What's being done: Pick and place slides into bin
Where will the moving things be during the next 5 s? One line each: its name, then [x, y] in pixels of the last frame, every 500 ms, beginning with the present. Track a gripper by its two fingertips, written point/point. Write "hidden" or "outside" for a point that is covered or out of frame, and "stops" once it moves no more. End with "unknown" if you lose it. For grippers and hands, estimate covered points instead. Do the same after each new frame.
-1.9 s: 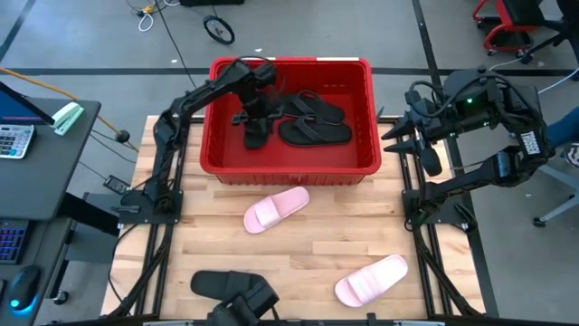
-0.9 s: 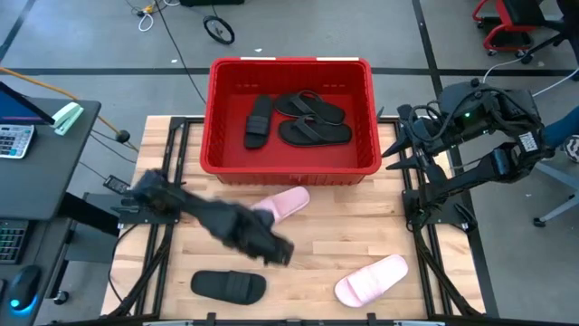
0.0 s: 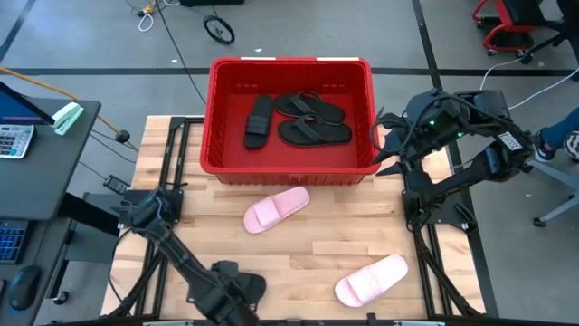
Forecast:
black slide sandal: [228, 286] [228, 286] [228, 286] [233, 286] [238, 222] [243, 157] [243, 120] [237, 122] [236, 121] stops
robot's left gripper: [220, 297]/[233, 298] [228, 294]/[240, 295] [218, 290]/[228, 292] [235, 292]/[243, 294] [251, 300]/[251, 300] [251, 204]/[251, 204] [243, 112]/[243, 113] [228, 119]/[228, 119] [229, 122]/[229, 123] [227, 111]/[228, 120] [223, 99]/[219, 113]
robot's right gripper: [376, 176]/[372, 166] [376, 176]/[372, 166] [375, 176]/[372, 166] [372, 174]/[370, 164] [366, 158]/[367, 149] [356, 158]/[358, 149] [336, 168]/[338, 158] [323, 165]/[324, 155] [313, 158]/[315, 148] stops

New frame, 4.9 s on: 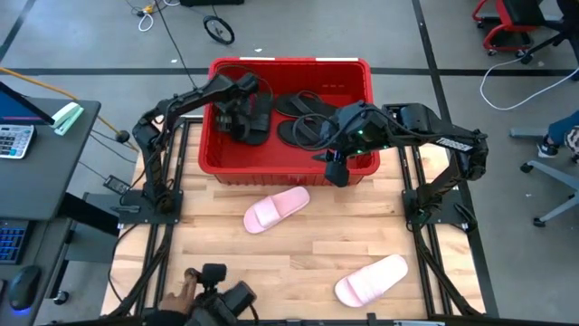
pink slide sandal: [371, 281] [371, 281] [371, 281] [371, 281] [371, 281] [369, 285] [353, 281] [336, 276] [324, 190] [315, 145] [314, 160]
robot's left gripper: [223, 102]/[222, 116] [233, 68]/[236, 84] [255, 98]/[261, 106] [279, 176]/[281, 185] [305, 214]/[305, 229] [304, 216]/[304, 231] [304, 216]/[304, 230] [303, 217]/[303, 228] [293, 184]/[293, 189] [290, 133]/[292, 137] [288, 121]/[290, 125]
robot's right gripper: [313, 158]/[315, 148] [327, 157]/[329, 147] [352, 211]/[352, 202] [362, 269]/[366, 261] [367, 279]/[372, 274] [365, 290]/[370, 286] [365, 288]/[366, 287] [341, 274]/[341, 274] [327, 165]/[327, 165] [315, 133]/[315, 133] [314, 160]/[314, 160]

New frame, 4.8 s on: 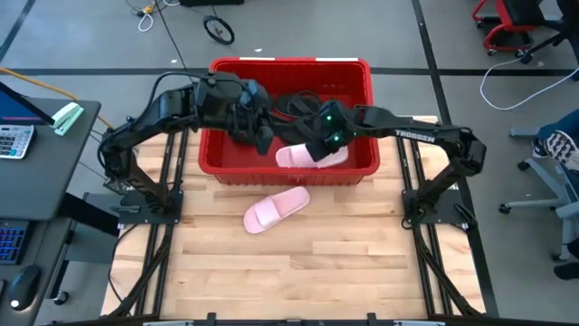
robot's left gripper: [288, 123]/[291, 127] [287, 120]/[290, 124] [287, 120]/[290, 124] [285, 124]/[289, 129] [260, 195]/[266, 198] [284, 260]/[290, 261] [264, 253]/[270, 253] [250, 227]/[254, 228] [238, 192]/[243, 193] [243, 212]/[246, 211] [257, 220]/[261, 218]
robot's right gripper: [311, 153]/[311, 153] [315, 166]/[315, 166] [315, 165]/[319, 163] [321, 138]/[323, 134] [338, 170]/[338, 165] [333, 201]/[333, 194] [337, 216]/[335, 209] [338, 215]/[336, 208] [338, 215]/[336, 207] [335, 209]/[334, 202] [333, 205]/[333, 198]

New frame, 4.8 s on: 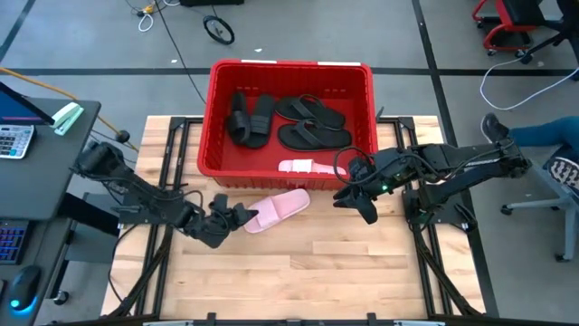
pink slide sandal: [275, 210] [275, 210] [277, 210] [280, 207] [285, 207] [318, 219] [328, 208] [337, 199] [337, 195] [339, 182] [339, 153]
robot's left gripper: [257, 214]/[259, 212] [257, 220]/[263, 216] [262, 214]/[267, 210] [266, 209]/[271, 206] [277, 208]/[278, 207] [301, 219]/[301, 219] [320, 218]/[320, 218] [323, 198]/[323, 198] [321, 199]/[321, 200] [323, 188]/[323, 188] [320, 181]/[322, 183]
robot's right gripper: [333, 206]/[333, 199] [332, 203]/[332, 196] [332, 203]/[332, 196] [332, 204]/[333, 197] [332, 204]/[333, 197] [342, 207]/[342, 200] [376, 195]/[374, 191] [376, 196]/[374, 190] [377, 190]/[376, 183] [369, 202]/[368, 191] [365, 186]/[365, 182]

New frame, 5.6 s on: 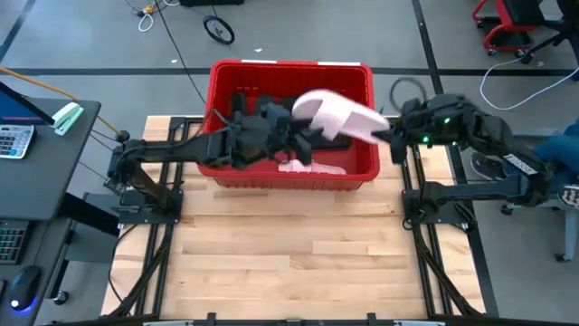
pink slide sandal: [340, 117] [330, 123] [319, 129] [308, 136] [306, 139] stops
robot's left gripper: [313, 122]/[323, 130] [304, 86]/[314, 91] [309, 96]/[318, 102] [311, 101]/[319, 108] [313, 108]/[320, 114] [312, 114]/[319, 120] [302, 129]/[309, 138] [230, 134]/[235, 143] [195, 132]/[202, 137] [215, 194]/[211, 207] [203, 181]/[200, 194]
robot's right gripper: [371, 134]/[372, 131] [352, 122]/[353, 119] [326, 139]/[328, 139] [328, 138]/[333, 136] [325, 133]/[332, 130] [314, 114]/[320, 110] [364, 134]/[361, 127] [462, 161]/[457, 149] [430, 173]/[426, 162] [420, 182]/[414, 172] [429, 183]/[424, 173]

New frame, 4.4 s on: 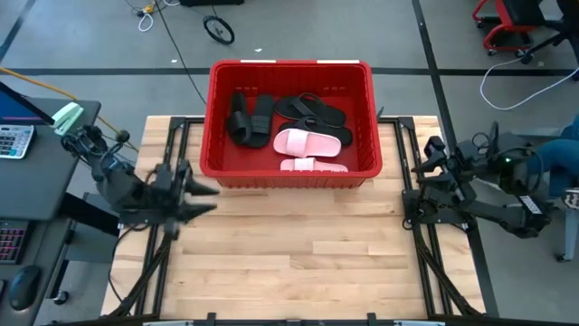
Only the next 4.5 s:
robot's left gripper: [219, 191]/[217, 203] [197, 175]/[193, 188] [217, 202]/[213, 214] [223, 208]/[220, 219] [223, 208]/[220, 219] [224, 204]/[221, 215] [224, 204]/[221, 215] [225, 205]/[222, 216] [225, 205]/[222, 216] [221, 201]/[218, 211]
robot's right gripper: [415, 181]/[410, 171] [438, 183]/[432, 172] [402, 182]/[397, 173] [385, 187]/[381, 178] [378, 179]/[374, 171] [382, 192]/[376, 184] [376, 212]/[370, 205] [370, 215]/[365, 208] stops

